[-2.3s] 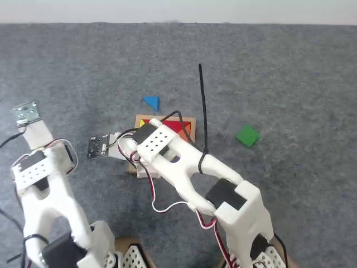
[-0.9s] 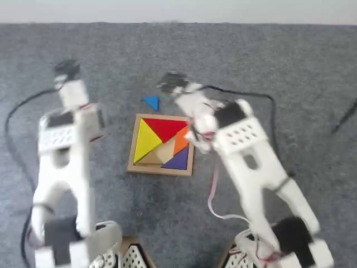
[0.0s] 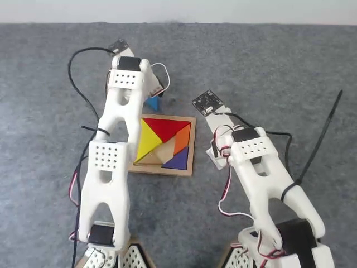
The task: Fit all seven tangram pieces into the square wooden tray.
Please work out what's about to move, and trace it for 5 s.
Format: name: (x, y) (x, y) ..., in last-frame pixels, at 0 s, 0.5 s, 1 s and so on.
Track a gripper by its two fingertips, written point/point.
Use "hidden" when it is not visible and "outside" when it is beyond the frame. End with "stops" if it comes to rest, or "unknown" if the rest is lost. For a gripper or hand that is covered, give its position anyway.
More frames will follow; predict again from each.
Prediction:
small blue triangle: (153, 102) (153, 104) (150, 101) (147, 98) (151, 123) hidden hidden hidden (181, 130) stops
left gripper: (141, 106)/(160, 95) (148, 106)/(157, 101) (145, 104)/(154, 99) (143, 101)/(152, 96) (146, 124)/(155, 123) (162, 135)/(172, 135) (172, 132)/(182, 133) (172, 134)/(183, 136) (163, 131)/(182, 132) (136, 133)/(153, 132) (89, 145)/(102, 141)
right gripper: (228, 151)/(234, 146) (228, 151)/(234, 146) (228, 151)/(234, 146) (228, 151)/(234, 146) (230, 150)/(236, 146) (231, 150)/(237, 145) (231, 150)/(237, 145) (231, 150)/(237, 145) (231, 150)/(237, 145) (225, 146)/(231, 142) (202, 136)/(209, 132)

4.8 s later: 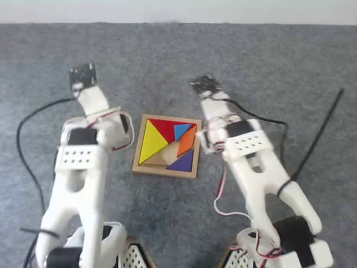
small blue triangle: (181, 130) hidden hidden (173, 147) hidden hidden hidden hidden hidden hidden (175, 147)
left gripper: (102, 140)/(116, 135) (71, 154)/(81, 150) stops
right gripper: (215, 140)/(223, 136) (181, 130)/(189, 125) (177, 135)/(184, 130) (171, 144)/(178, 139) (171, 150)/(177, 144) (172, 151)/(178, 145) (172, 153)/(178, 147) (166, 156)/(171, 151) (160, 160)/(165, 154) (170, 146)/(176, 140) (242, 142)/(255, 127)

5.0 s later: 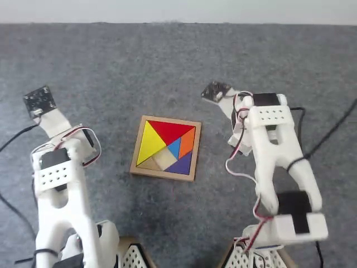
green square: hidden hidden hidden hidden hidden (238, 134) (175, 148) (164, 158) (165, 158) hidden hidden
right gripper: (242, 142)/(255, 127) (241, 142)/(255, 127) (241, 142)/(255, 128) (241, 142)/(256, 128) (242, 137)/(259, 125) (228, 137)/(246, 126) (166, 152)/(182, 141) (156, 163)/(171, 150) (157, 164)/(172, 151) (160, 160)/(171, 150) (174, 161)/(181, 154)

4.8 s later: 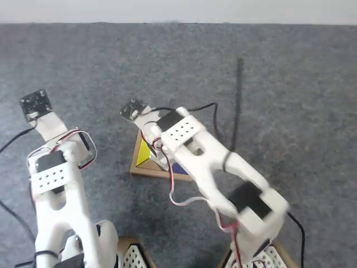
left gripper: (66, 159)/(76, 154) (78, 165)/(87, 162) (90, 171)/(99, 170) (99, 177)/(108, 177) (100, 180)/(109, 180) stops
right gripper: (162, 157)/(170, 150) (190, 167)/(198, 161) (219, 178)/(226, 173) (241, 187)/(248, 182) stops

